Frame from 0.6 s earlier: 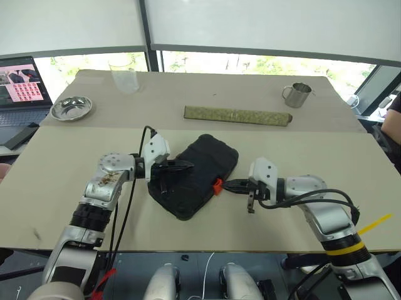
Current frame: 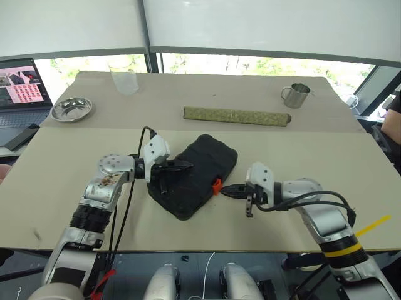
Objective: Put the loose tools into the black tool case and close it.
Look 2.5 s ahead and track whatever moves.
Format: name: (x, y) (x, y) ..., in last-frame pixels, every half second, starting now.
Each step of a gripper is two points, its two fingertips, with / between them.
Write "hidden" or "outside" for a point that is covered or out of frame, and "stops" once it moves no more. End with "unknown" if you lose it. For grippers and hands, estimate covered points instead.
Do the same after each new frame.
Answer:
black tool case: (192, 177) (188, 176) (186, 176) (186, 176) (183, 176) (181, 176)
left gripper: (194, 165)/(192, 166) (192, 166)/(191, 168) (193, 168)/(191, 170) (192, 168)/(191, 170) (189, 168)/(188, 170) (185, 167)/(185, 170)
right gripper: (221, 189)/(220, 192) (214, 188)/(213, 191) (211, 190)/(211, 192) (210, 191)/(210, 193) (209, 189)/(208, 191) (209, 185)/(208, 189)

